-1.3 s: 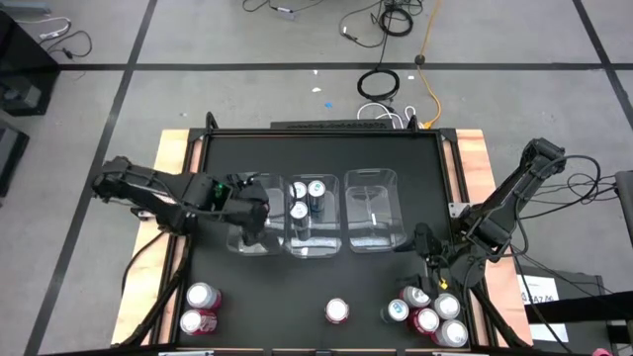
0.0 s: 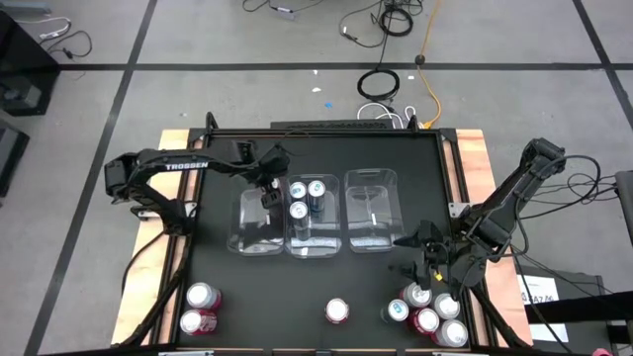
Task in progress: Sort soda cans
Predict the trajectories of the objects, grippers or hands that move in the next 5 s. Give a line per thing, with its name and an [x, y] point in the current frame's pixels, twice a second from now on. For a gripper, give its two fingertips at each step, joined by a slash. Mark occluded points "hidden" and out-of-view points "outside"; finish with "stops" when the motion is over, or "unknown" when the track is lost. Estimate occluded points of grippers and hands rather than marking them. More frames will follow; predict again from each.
left gripper: [271, 205]/[273, 184] [270, 205]/[271, 184] [268, 205]/[270, 183] [267, 205]/[268, 183] [255, 228]/[260, 201] [243, 251]/[252, 219] [229, 277]/[240, 247] [213, 306]/[227, 280] [198, 334]/[214, 313] stops
right gripper: [389, 268]/[393, 242] [388, 267]/[393, 242] [388, 267]/[393, 242] [388, 266]/[393, 242] [391, 272]/[393, 246] [394, 278]/[393, 249] [396, 281]/[393, 251] stops

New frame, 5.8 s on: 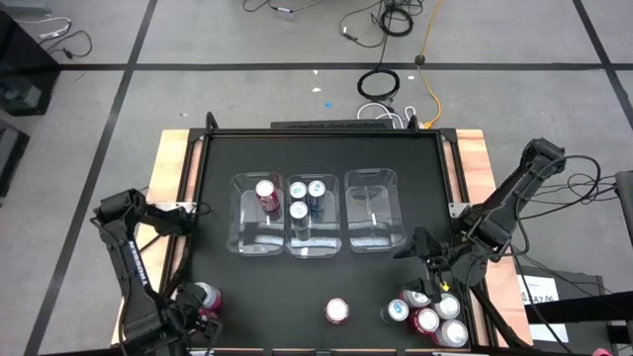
red soda can: [199, 322] [199, 322] [199, 322] [202, 322] [204, 324] [207, 325] [213, 329] [236, 319] [269, 270] hidden hidden
left gripper: [199, 337]/[213, 314] [200, 335]/[214, 313] [199, 337]/[211, 312] [200, 335]/[209, 311] [202, 336]/[210, 313] [204, 337]/[212, 314] [210, 340]/[218, 317] [232, 331]/[241, 309] [265, 280]/[276, 258] [265, 239]/[272, 216] [249, 225]/[253, 201]
right gripper: [398, 286]/[394, 257] [398, 286]/[393, 256] [398, 286]/[393, 256] [398, 288]/[392, 259] [398, 289]/[392, 260] [398, 289]/[392, 260] [399, 290]/[393, 260] [399, 290]/[393, 260] [399, 290]/[392, 260] [394, 283]/[390, 254] [384, 265]/[388, 238]

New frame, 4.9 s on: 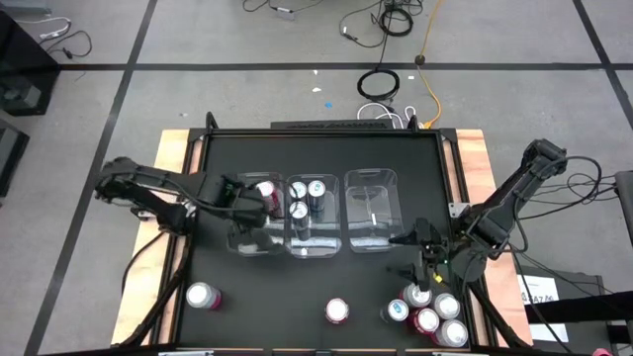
left gripper: [250, 226]/[254, 203] [245, 219]/[248, 196] [245, 214]/[248, 191] [245, 211]/[247, 188] [244, 214]/[247, 185] [244, 215]/[247, 183] [245, 210]/[246, 178] [249, 206]/[248, 173] [265, 224]/[270, 188] [285, 256]/[294, 220] [300, 292]/[311, 255]
right gripper: [386, 268]/[389, 240] [377, 251]/[383, 226] [376, 249]/[382, 226] [376, 248]/[382, 225] [376, 248]/[382, 225] [376, 248]/[382, 225] [376, 252]/[382, 229] [378, 257]/[382, 233] [380, 267]/[382, 241] [383, 274]/[383, 248] [387, 282]/[385, 256]

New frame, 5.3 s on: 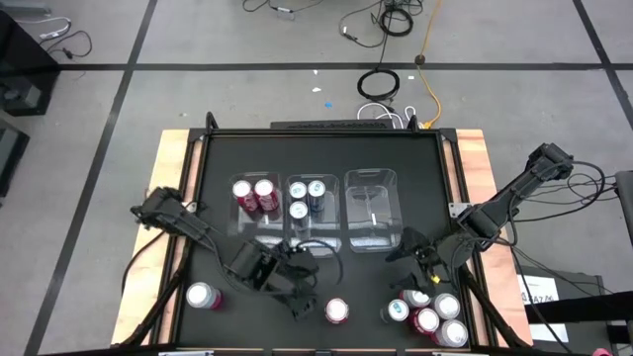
red soda can: [336, 311] [336, 311] [336, 311] [336, 311] [336, 311] [336, 311] [336, 314] [336, 317] [323, 301] [300, 271] [277, 241]
left gripper: [308, 311]/[319, 274] [304, 327]/[316, 289] [309, 332]/[321, 295] [324, 332]/[332, 294] [332, 331]/[339, 294] [333, 331]/[340, 294] [333, 329]/[340, 299] [332, 329]/[339, 305] [319, 313]/[328, 290] [297, 283]/[306, 261] [275, 253]/[284, 231]

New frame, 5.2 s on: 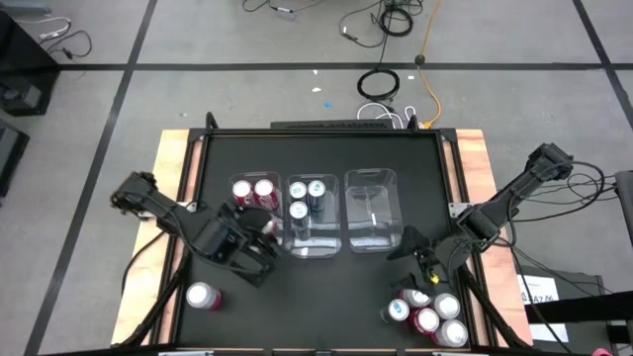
red soda can: [266, 227] [260, 220] [253, 213] [248, 208] stops
left gripper: [264, 239]/[274, 218] [257, 233]/[267, 211] [251, 227]/[259, 205] [245, 222]/[253, 200] [245, 222]/[253, 200] [245, 222]/[253, 200] [246, 227]/[253, 198] [247, 230]/[254, 197] [247, 232]/[253, 195] [249, 239]/[257, 201] [268, 257]/[276, 220]
right gripper: [390, 285]/[387, 258] [386, 279]/[386, 254] [383, 273]/[385, 250] [380, 268]/[384, 246] stops

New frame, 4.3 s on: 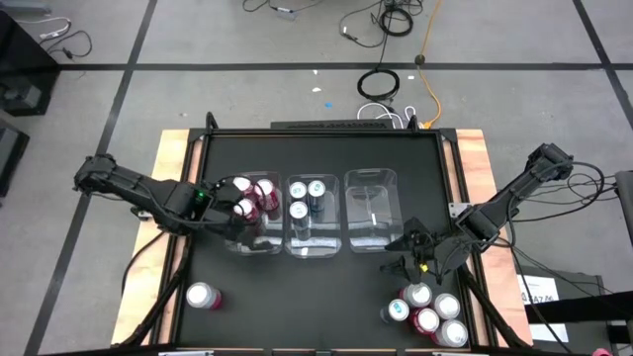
silver and pink can: [415, 296] [415, 296] [415, 296] [415, 296] [415, 296] [415, 296] [415, 296] [415, 296] [413, 295] [418, 286] [410, 258]
left gripper: [246, 231]/[252, 194] [254, 250]/[263, 211] [290, 266]/[295, 234] [295, 274]/[300, 244] [298, 278]/[303, 248] [298, 278]/[303, 248] [299, 278]/[303, 248] [299, 278]/[303, 248] [300, 279]/[304, 248] [297, 277]/[302, 246] [296, 272]/[300, 241]
right gripper: [380, 268]/[384, 247] [379, 267]/[385, 248] [383, 268]/[388, 241] [400, 291]/[396, 255] [413, 311]/[408, 270] [413, 318]/[410, 279] [409, 316]/[405, 282] [406, 312]/[402, 283] [405, 308]/[399, 283] [412, 298]/[406, 272] [408, 271]/[407, 243]

